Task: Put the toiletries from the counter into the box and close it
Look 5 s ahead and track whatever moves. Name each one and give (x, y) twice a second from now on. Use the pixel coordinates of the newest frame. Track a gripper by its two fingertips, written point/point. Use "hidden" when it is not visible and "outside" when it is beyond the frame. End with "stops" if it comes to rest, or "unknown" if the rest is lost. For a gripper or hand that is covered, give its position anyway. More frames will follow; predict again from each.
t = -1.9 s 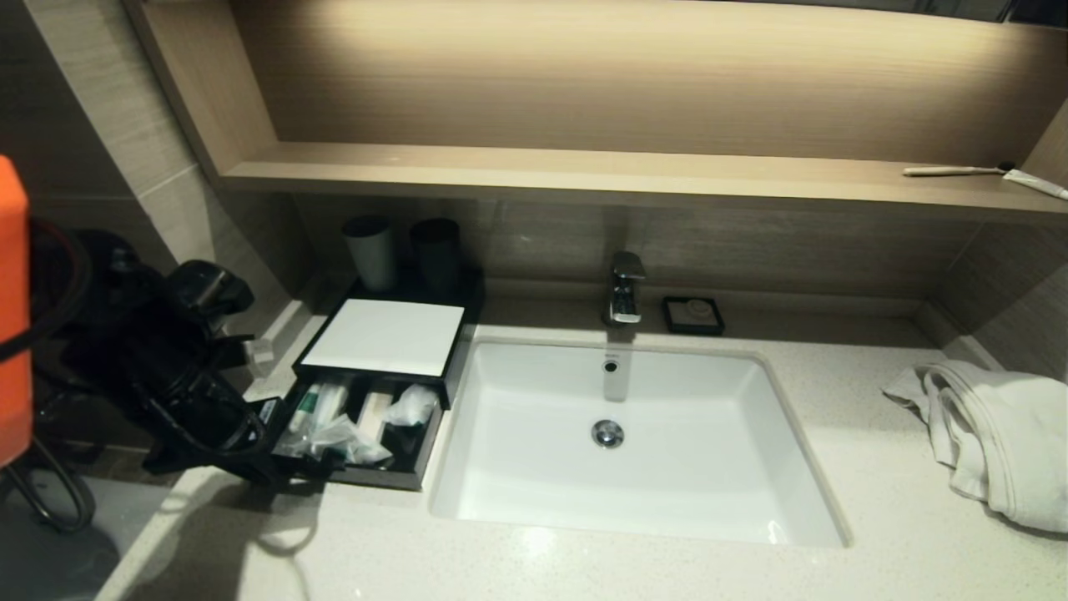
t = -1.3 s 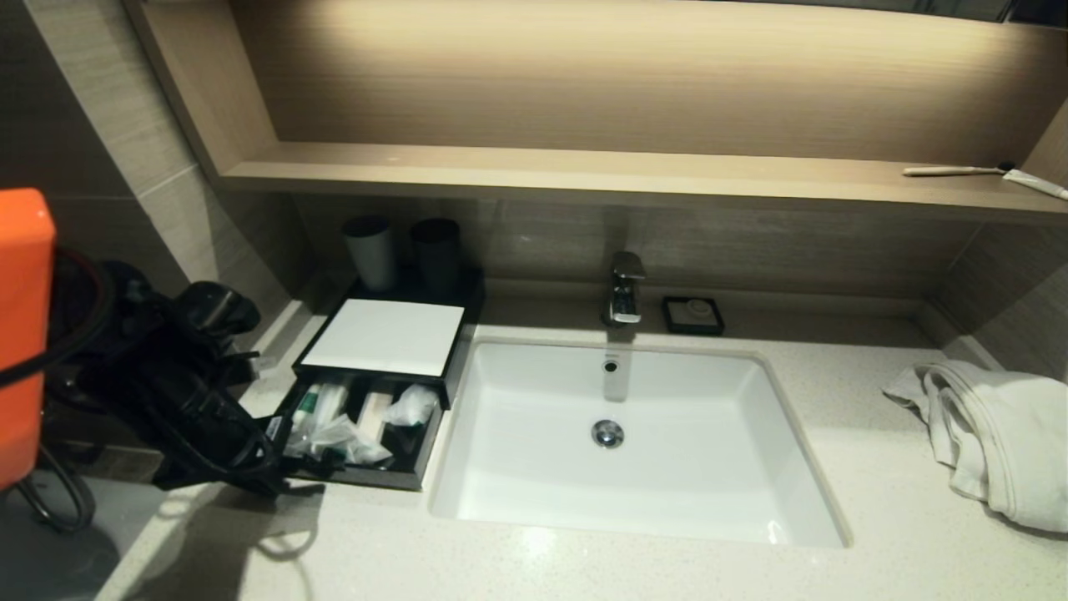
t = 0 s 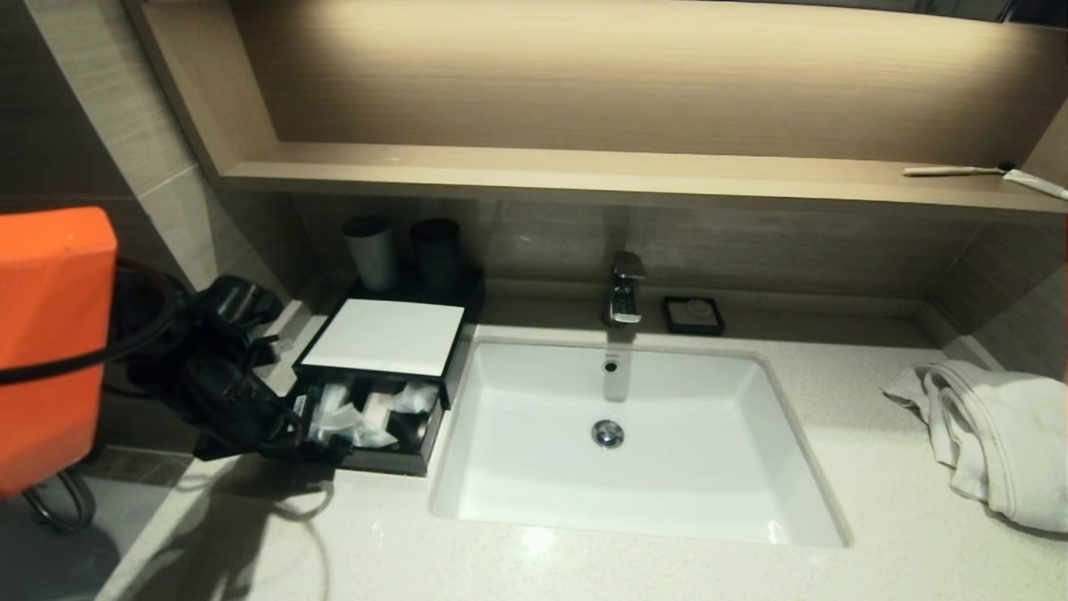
black toiletry box drawer: (364, 416) (366, 403) (370, 391) (372, 383) (375, 375) (376, 370) stops
robot's left gripper: (295, 460)/(297, 460) (303, 449)/(305, 448) (313, 430)/(315, 429) (318, 420)/(320, 420) (323, 410)/(324, 409) (325, 401)/(327, 400) (328, 389)/(330, 389) (324, 394)/(325, 393) (312, 415)/(314, 414) (266, 414)/(269, 413) (195, 392)/(198, 392)

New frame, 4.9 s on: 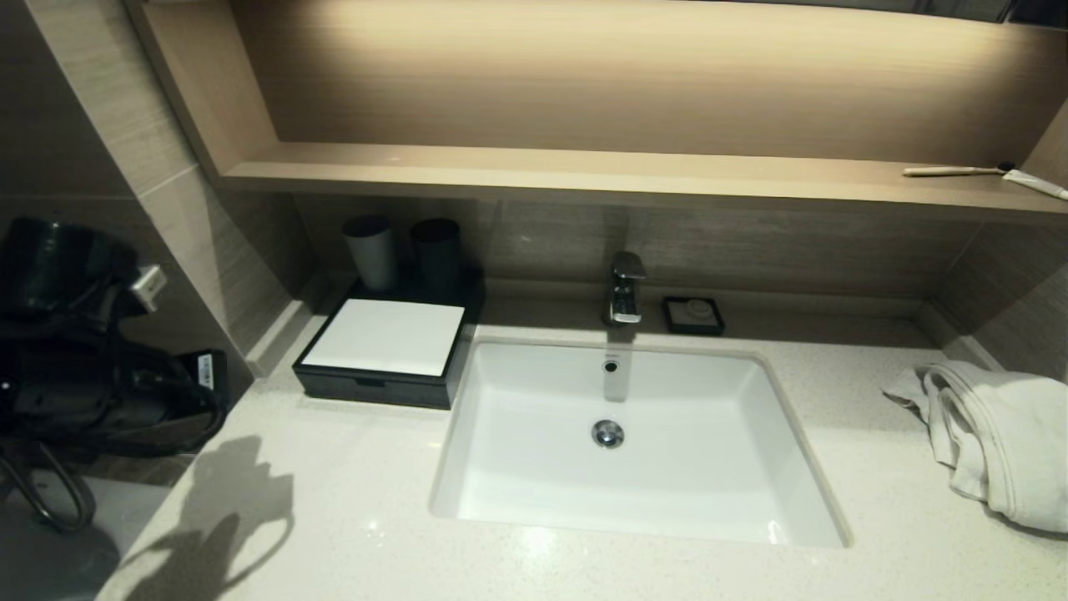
robot's left gripper: (214, 399)/(216, 399) (151, 377)/(154, 377) (100, 402)/(103, 401) (50, 433)/(54, 433) outside outside outside outside outside stops

